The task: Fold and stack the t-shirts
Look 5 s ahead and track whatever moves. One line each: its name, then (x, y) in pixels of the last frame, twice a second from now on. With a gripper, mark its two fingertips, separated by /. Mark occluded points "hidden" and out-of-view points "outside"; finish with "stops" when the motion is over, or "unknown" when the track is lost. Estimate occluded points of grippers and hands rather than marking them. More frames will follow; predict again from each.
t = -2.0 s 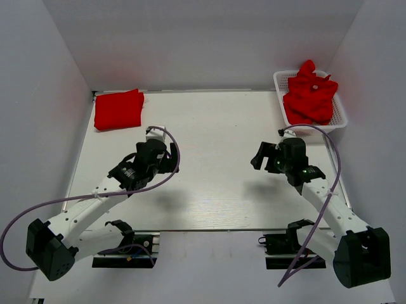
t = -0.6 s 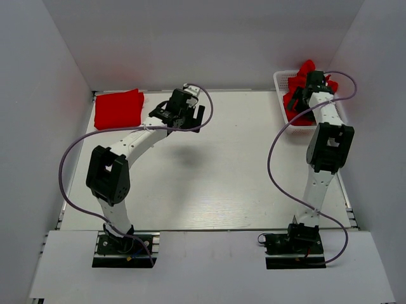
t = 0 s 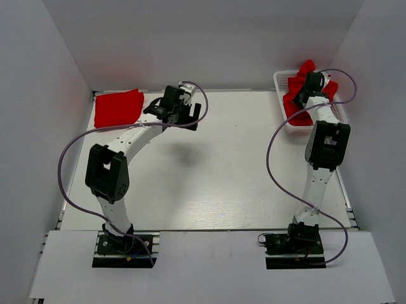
red t-shirt: (311, 92) (310, 88) (302, 75) (263, 80) (214, 116) (200, 150) (200, 158) (200, 158) (200, 158) (200, 157) (201, 152)
robot's left gripper: (178, 120)/(196, 125) (179, 116)/(198, 120) (168, 118)/(188, 121) (151, 125)/(173, 125) (142, 133)/(164, 131) (139, 148)/(161, 144) (142, 152)/(164, 148) (141, 144)/(163, 139) (167, 128)/(186, 124) (177, 139)/(192, 136) (192, 140)/(192, 140)
robot's right gripper: (298, 103)/(298, 103) (315, 73)/(315, 73) (299, 35)/(299, 35) (272, 6)/(272, 6) (218, 46)/(218, 46) (203, 144)/(203, 144) (207, 147)/(221, 138) (236, 125)/(257, 121) (231, 134)/(251, 136) (223, 142)/(240, 146) (223, 146)/(223, 146)

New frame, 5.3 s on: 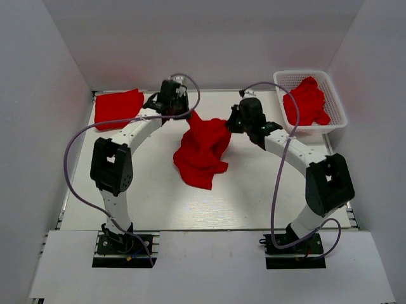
red t-shirt: (202, 149) (218, 88) (216, 116) (206, 155) (206, 155) (200, 165) (193, 174) stops
robot's left gripper: (191, 115)/(191, 115) (173, 28)/(173, 28) (172, 143)/(172, 143) (147, 144)/(168, 139) (173, 133)/(191, 132) (171, 154)/(189, 152) (147, 172)/(168, 166) (160, 117)/(179, 114) (161, 121)/(175, 121) (173, 122)/(173, 122) (173, 124)/(173, 124)
robot's right gripper: (227, 124)/(227, 124) (259, 25)/(259, 25) (238, 151)/(246, 151) (238, 147)/(256, 147) (235, 140)/(253, 140) (224, 152)/(241, 152) (209, 171)/(224, 166) (233, 133)/(251, 135) (245, 134)/(263, 137) (244, 137)/(261, 139) (242, 143)/(254, 145)

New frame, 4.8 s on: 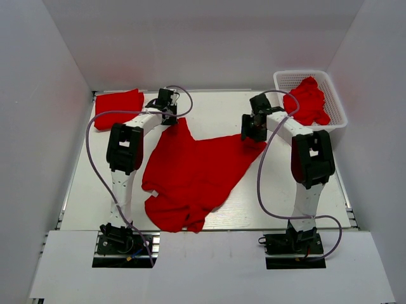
red t-shirt: (193, 174) (193, 174) (193, 174) (193, 141) (189, 111) (187, 107) (181, 133) (201, 163) (210, 155) (210, 149) (213, 149)
robot's left gripper: (173, 124)/(173, 124) (173, 124)/(173, 124) (172, 118)/(172, 118) (152, 72)/(152, 72) (112, 48)/(112, 48) (62, 32)/(62, 32) outside (139, 49)/(139, 49) (166, 91)/(166, 91) (171, 88)/(171, 88) (166, 103)/(166, 103)
robot's right gripper: (242, 140)/(254, 142) (250, 144)/(250, 144) (258, 126)/(258, 126) (281, 90)/(281, 90) (320, 59)/(320, 59) (355, 63)/(355, 63) (381, 74)/(381, 74) (286, 96)/(286, 96) (260, 106)/(260, 106) (259, 93)/(259, 93) (263, 94)/(263, 94)

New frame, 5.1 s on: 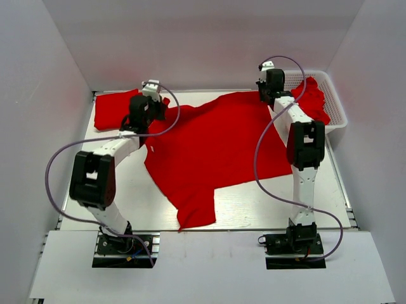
red t-shirt: (213, 149) (218, 156) (219, 161) (218, 161) (218, 161) (216, 160) (205, 154) (199, 142) stops
robot's left gripper: (165, 105)/(165, 105) (172, 135)/(172, 135) (176, 156)/(176, 156) (166, 171)/(184, 172) (166, 139)/(184, 134) (158, 144)/(174, 137) (157, 124)/(172, 117) (161, 109)/(175, 103) (147, 106)/(164, 101) (137, 196)/(155, 186) (141, 199)/(156, 189)
robot's right gripper: (264, 94)/(264, 94) (268, 95)/(268, 95) (271, 105)/(271, 105) (270, 111)/(279, 109) (244, 114)/(260, 107) (209, 135)/(220, 126) (212, 133)/(226, 128) (208, 121)/(222, 117) (227, 116)/(244, 114) (246, 169)/(265, 173) (247, 170)/(266, 174)

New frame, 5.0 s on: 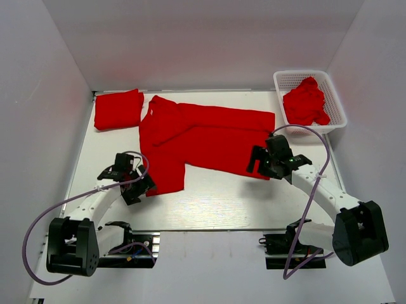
red t-shirt: (199, 142) (199, 142) (199, 142) (199, 142) (199, 141) (200, 139) (202, 135) (203, 130) (204, 126) stops
robot's left gripper: (140, 200)/(156, 189) (152, 191)/(153, 191) (152, 190)/(152, 190) (153, 187)/(153, 187) (153, 184)/(153, 184) (157, 166)/(157, 166) (161, 140)/(161, 140) (162, 120)/(162, 120) (155, 109)/(155, 109) (157, 100)/(157, 100) (161, 102)/(161, 102)
robot's right gripper: (247, 170)/(266, 174) (249, 169)/(268, 174) (252, 174)/(270, 181) (252, 174)/(270, 181) (259, 172)/(267, 176) (262, 176)/(262, 176) (261, 161)/(261, 161) (268, 146)/(268, 146) (269, 134)/(269, 134) (270, 126)/(270, 126) (271, 127)/(271, 127)

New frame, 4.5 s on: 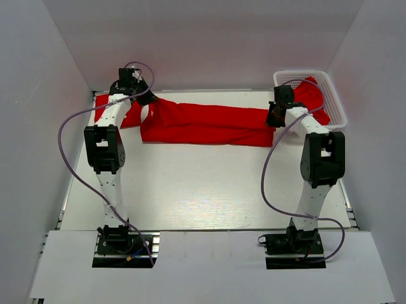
red t-shirt: (205, 124) (206, 124) (206, 123) (206, 123) (207, 124) (219, 138) (218, 149) (214, 152) stops
robot's left gripper: (157, 99)/(157, 99) (161, 102)/(161, 102) (159, 102)/(170, 93) (159, 106)/(172, 99) (164, 122)/(176, 114) (186, 105)/(196, 99) (207, 104)/(218, 99) (201, 101)/(213, 95) (185, 76)/(202, 74) (180, 200)/(196, 198) (193, 205)/(207, 204)
robot's right gripper: (270, 125)/(270, 125) (271, 127)/(271, 127) (254, 118)/(271, 123) (243, 120)/(259, 123) (244, 130)/(260, 133) (225, 180)/(240, 178) (196, 207)/(201, 199) (192, 187)/(201, 176) (231, 183)/(249, 182) (242, 193)/(261, 195) (240, 203)/(258, 204)

